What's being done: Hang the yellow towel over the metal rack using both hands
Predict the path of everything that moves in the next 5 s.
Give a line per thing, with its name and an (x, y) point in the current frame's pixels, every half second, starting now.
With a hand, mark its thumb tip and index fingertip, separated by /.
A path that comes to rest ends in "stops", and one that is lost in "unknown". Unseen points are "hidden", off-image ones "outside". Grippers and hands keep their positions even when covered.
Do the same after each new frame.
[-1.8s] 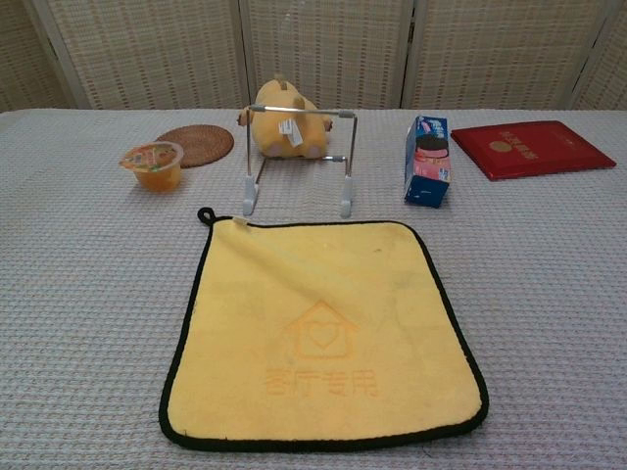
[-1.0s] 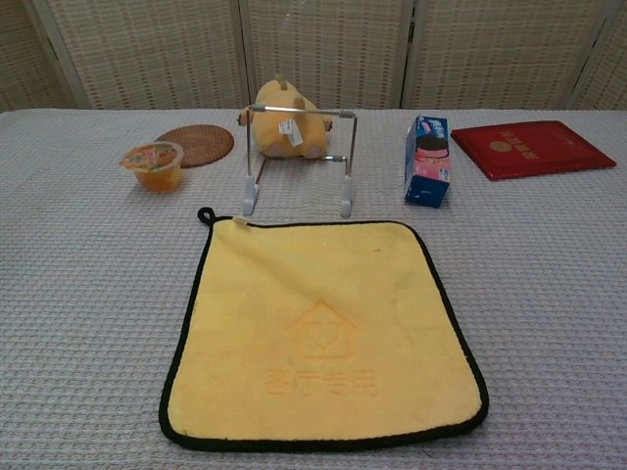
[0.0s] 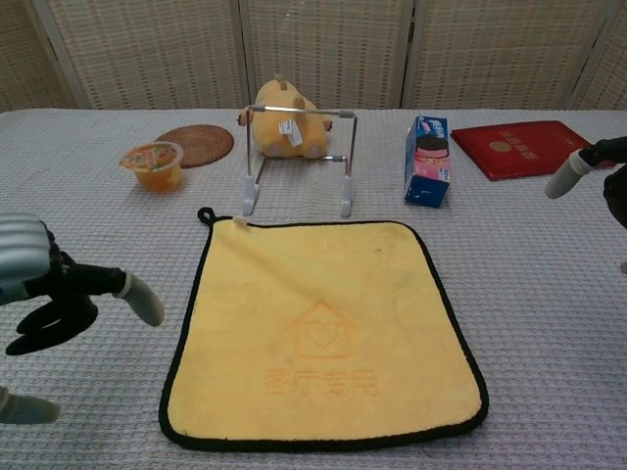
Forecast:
left robot hand: (55, 411)/(158, 320) (144, 437)/(227, 362) (171, 438)/(246, 365) (198, 431)/(256, 369) (218, 398)/(227, 381) (215, 403)/(254, 366) (217, 402)/(229, 384) (218, 401)/(226, 385) (218, 399)/(226, 382) (218, 394)/(225, 377) (214, 388)/(222, 371)
right robot hand: (622, 267)/(552, 193) (625, 274)/(555, 201) (625, 274)/(566, 200) (625, 275)/(574, 199) (625, 276)/(570, 201) (625, 278)/(573, 202) (625, 293)/(563, 214) (584, 345)/(520, 284) (517, 399)/(469, 352) (486, 424)/(449, 384) (466, 412)/(443, 388)

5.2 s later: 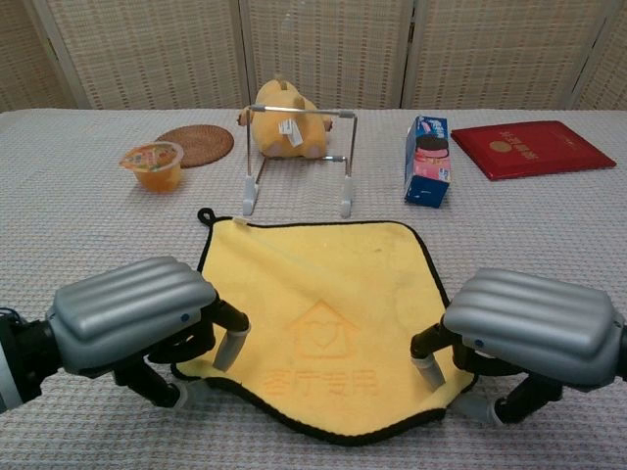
yellow towel with dark backing: (319, 320) (319, 305) (306, 245) (305, 168) (305, 134) (305, 117) (302, 120) (280, 117) (284, 121) (285, 125) (284, 144)
left robot hand: (212, 386)/(219, 368) (221, 351)/(223, 332) (216, 194)/(211, 172) (231, 92)/(225, 69) (247, 49)/(244, 25) (254, 21)/(250, 0) (235, 27)/(233, 8) (210, 30)/(206, 10) (226, 24)/(221, 5) (229, 33)/(224, 14) (232, 57)/(237, 27)
right robot hand: (454, 402)/(439, 388) (438, 366)/(427, 351) (405, 232)/(399, 212) (384, 98)/(380, 76) (371, 42)/(369, 21) (360, 17)/(358, 0) (351, 36)/(351, 16) (329, 34)/(330, 14) (346, 40)/(346, 23) (343, 45)/(343, 27) (347, 59)/(331, 6)

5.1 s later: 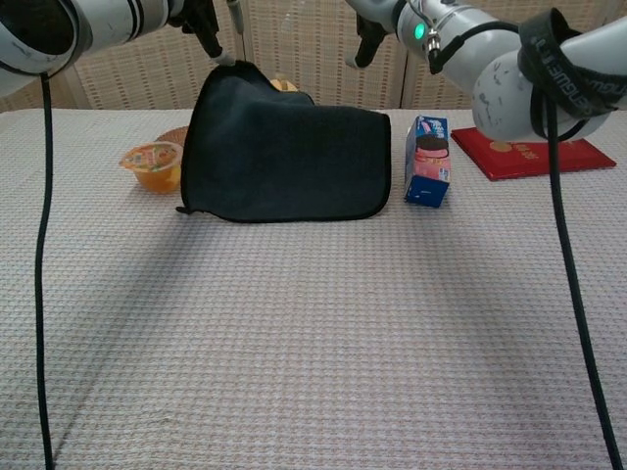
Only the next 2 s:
left robot hand: (232, 63)/(240, 30) (218, 73)/(223, 0) (157, 92)/(160, 12) (66, 145)/(75, 60) outside
right robot hand: (348, 62)/(328, 0) (361, 62)/(337, 0) (413, 58)/(383, 1) (525, 77)/(486, 11) outside

